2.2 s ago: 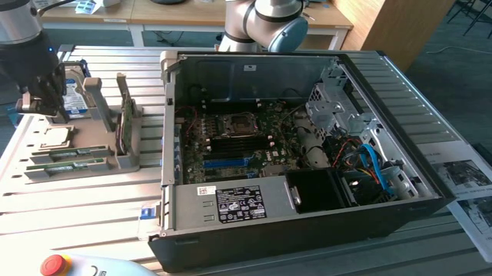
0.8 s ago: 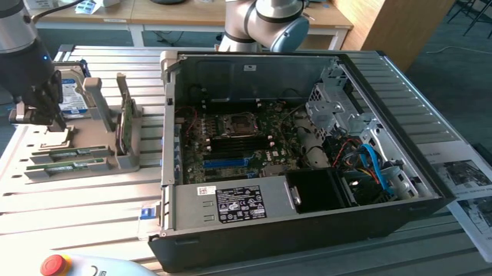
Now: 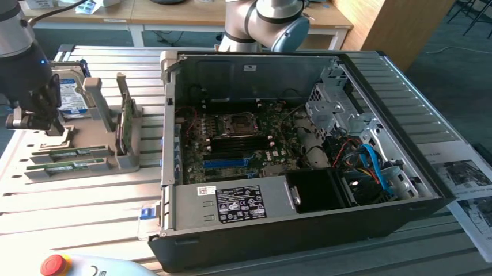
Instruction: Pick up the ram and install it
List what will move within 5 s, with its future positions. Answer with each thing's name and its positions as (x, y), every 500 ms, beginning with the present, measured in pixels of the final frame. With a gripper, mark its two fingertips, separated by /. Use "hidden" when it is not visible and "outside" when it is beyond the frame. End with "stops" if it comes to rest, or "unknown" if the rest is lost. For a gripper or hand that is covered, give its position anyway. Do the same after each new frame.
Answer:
gripper: (58, 135)/(58, 135) (57, 137)/(57, 137) (57, 137)/(57, 137) (57, 137)/(57, 137) (58, 136)/(57, 139) (59, 134)/(56, 140) (59, 134)/(56, 140) (62, 134)/(59, 140) (63, 134)/(60, 140) (64, 137)/(62, 143) (66, 139)/(64, 145)

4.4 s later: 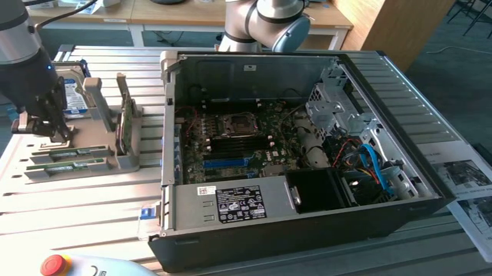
gripper: (64, 136)/(62, 142) (66, 139)/(63, 145) (67, 141)/(65, 147) (68, 143)/(66, 149) (69, 144)/(67, 150) (69, 145)/(67, 150) (69, 145)/(67, 150) (69, 146)/(67, 152) (69, 148)/(67, 154) stops

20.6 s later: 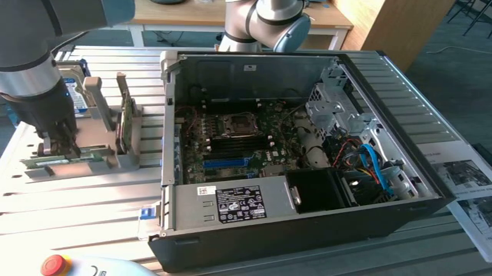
green RAM stick: (62, 159) (58, 155) (54, 149) (50, 144) (46, 138) (42, 131) (37, 124) (34, 119) (29, 111) (25, 105) (20, 99)
gripper: (74, 156)/(74, 157) (72, 152)/(72, 153) (68, 146)/(67, 147) (63, 139)/(63, 140) (60, 134)/(59, 134) (55, 127)/(55, 128) (51, 121)/(51, 122) (48, 116)/(48, 117) (43, 109)/(43, 110) (39, 102)/(39, 103) (35, 96)/(35, 97)

